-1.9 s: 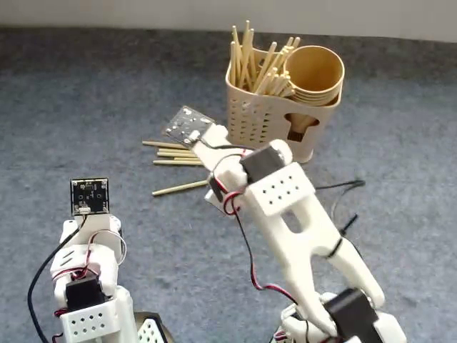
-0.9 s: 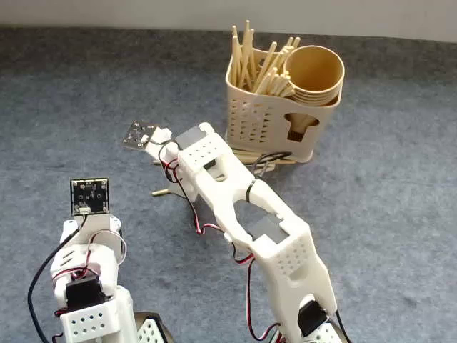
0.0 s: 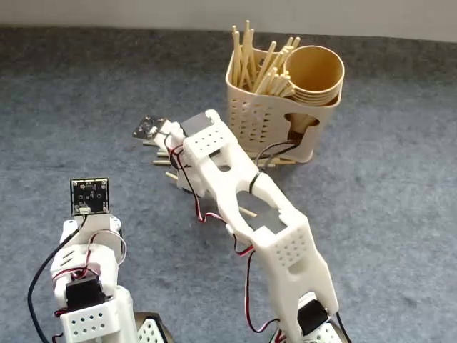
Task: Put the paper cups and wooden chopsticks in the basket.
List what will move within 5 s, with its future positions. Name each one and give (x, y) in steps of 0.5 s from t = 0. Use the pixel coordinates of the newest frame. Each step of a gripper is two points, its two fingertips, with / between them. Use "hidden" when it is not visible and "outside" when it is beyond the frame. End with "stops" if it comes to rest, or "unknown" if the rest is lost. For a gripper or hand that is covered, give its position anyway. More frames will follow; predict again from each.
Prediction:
wooden chopstick: (211, 194) (214, 146) (216, 116) hidden hidden hidden hidden hidden (256, 74) stops
wooden chopstick: (217, 155) (217, 155) (217, 155) (217, 155) (217, 155) (217, 155) (217, 155) (217, 155) (217, 155) (218, 159) (227, 176)
wooden chopstick: (235, 160) (235, 160) (235, 160) (235, 160) (235, 160) (235, 160) (235, 160) (235, 160) (235, 160) (236, 163) (238, 177)
wooden chopstick: (217, 158) (217, 158) (217, 158) (217, 158) (217, 158) (217, 158) (217, 158) (217, 158) (217, 158) (218, 161) (238, 184)
wooden chopstick: (214, 164) (214, 164) (214, 164) (214, 164) (214, 164) (214, 164) (214, 164) (214, 164) (214, 164) (215, 166) (225, 185)
right gripper: (209, 195)/(212, 191) (210, 142)/(214, 139) (225, 74)/(231, 71) (253, 4)/(261, 2) (239, 14)/(256, 10) (226, 24)/(251, 18) (218, 73)/(241, 64) (211, 131)/(229, 119) (208, 168)/(222, 153) (211, 169)/(221, 159) (216, 185)/(221, 177)

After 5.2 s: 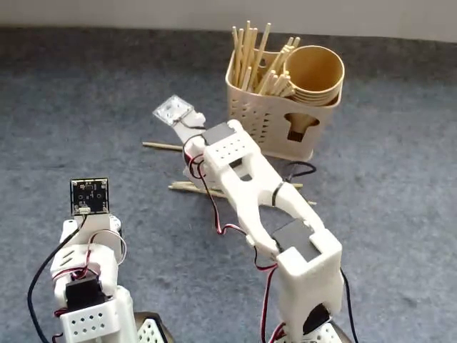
wooden chopstick: (233, 186) (232, 187) (231, 188) (230, 188) (230, 188) (230, 187) (228, 192) (222, 204) (224, 212) (228, 184) (243, 133)
wooden chopstick: (202, 150) (218, 164) (234, 177) (244, 185) (245, 184) (245, 184) (242, 196) (236, 225) (239, 227) (255, 203) (255, 203)
wooden chopstick: (240, 185) (237, 188) (235, 191) (233, 193) (233, 193) (232, 193) (236, 201) (248, 220) (253, 224) stops
wooden chopstick: (251, 197) (252, 199) (252, 200) (253, 201) (253, 201) (253, 201) (247, 207) (234, 222) stops
wooden chopstick: (231, 197) (231, 200) (232, 203) (233, 205) (233, 206) (233, 207) (234, 212) (237, 224) (237, 226) (216, 226) (216, 226)
right gripper: (218, 195)/(223, 187) (220, 193)/(225, 186) (222, 192)/(227, 186) (222, 193)/(228, 186) (220, 199)/(227, 188) (218, 201)/(226, 188) (217, 202)/(224, 191) (217, 204)/(221, 199) (218, 209)/(221, 205) (219, 182)/(224, 177) (236, 117)/(244, 115)

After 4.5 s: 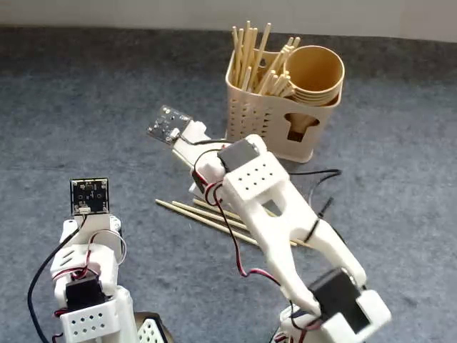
wooden chopstick: (228, 184) (243, 133) (258, 82) (266, 50) (243, 96) stops
wooden chopstick: (255, 203) (255, 203) (255, 203) (255, 203) (255, 203) (255, 203) (255, 203) (254, 203) (253, 202) (249, 206) (244, 190)
wooden chopstick: (253, 224) (253, 224) (253, 224) (253, 224) (253, 224) (253, 224) (253, 224) (253, 224) (253, 224) (250, 231) (247, 236)
wooden chopstick: (234, 224) (234, 224) (234, 224) (234, 224) (234, 224) (234, 224) (234, 224) (234, 224) (234, 224) (231, 231) (228, 235)
right gripper: (219, 182)/(224, 177) (236, 117)/(244, 115) (252, 53)/(264, 52) (264, 10)/(281, 10) (258, 50)/(283, 47) (255, 86)/(279, 80) (240, 140)/(260, 131) (229, 185)/(245, 173) (238, 197)/(250, 186) (242, 204)/(249, 198) (239, 187)/(243, 184)

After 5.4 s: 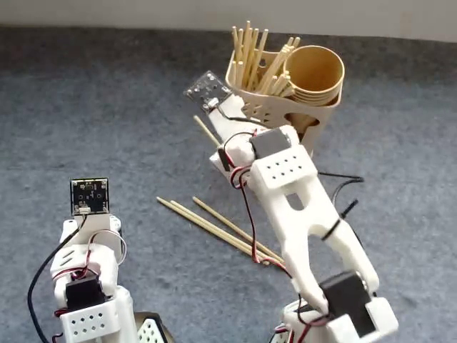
wooden chopstick: (241, 167) (222, 147) (201, 72) (241, 42) (249, 50) (243, 80) stops
right gripper: (234, 164)/(239, 160) (210, 136)/(215, 132) (193, 65)/(201, 61) (231, 19)/(240, 17) (244, 32)/(256, 29) (243, 56)/(267, 46) (222, 104)/(245, 94) (216, 161)/(234, 149) (216, 211)/(230, 198) (221, 222)/(228, 214) (224, 210)/(228, 206)

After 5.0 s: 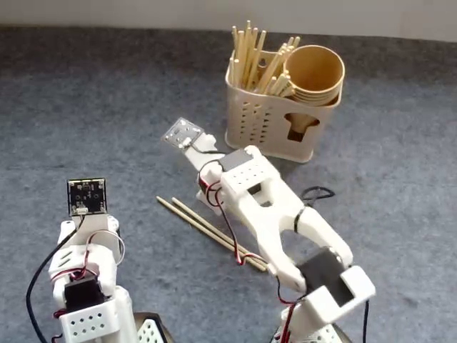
wooden chopstick: hidden hidden hidden (248, 81) (249, 41) (263, 33) (274, 54) (271, 83) (269, 85) stops
right gripper: (224, 210)/(228, 206) (216, 174)/(221, 170) (215, 120)/(222, 115) (222, 51)/(231, 45) (230, 10)/(240, 8) (252, 6)/(262, 4) (265, 24)/(283, 18) (247, 72)/(273, 63) (219, 150)/(240, 137) (191, 227)/(206, 211) (201, 239)/(215, 224)

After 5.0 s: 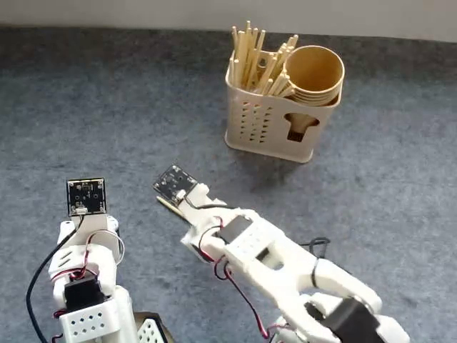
wooden chopstick: hidden hidden (242, 234) (247, 221) (253, 203) (245, 154) (247, 111) (243, 79) (239, 47) (248, 47) (250, 79)
wooden chopstick: (211, 234) (213, 233) (227, 230) (235, 211) (241, 187) (233, 140) (234, 94) (233, 63) (231, 33) (242, 33) (247, 78)
right gripper: (200, 239)/(214, 224) (210, 236)/(221, 225) (218, 225)/(225, 219) (225, 205)/(231, 200) (230, 181)/(237, 176) (223, 131)/(234, 124) (223, 82)/(238, 75) (222, 49)/(235, 44) (219, 18)/(233, 13) (234, 26)/(247, 21) (247, 23)/(267, 14)

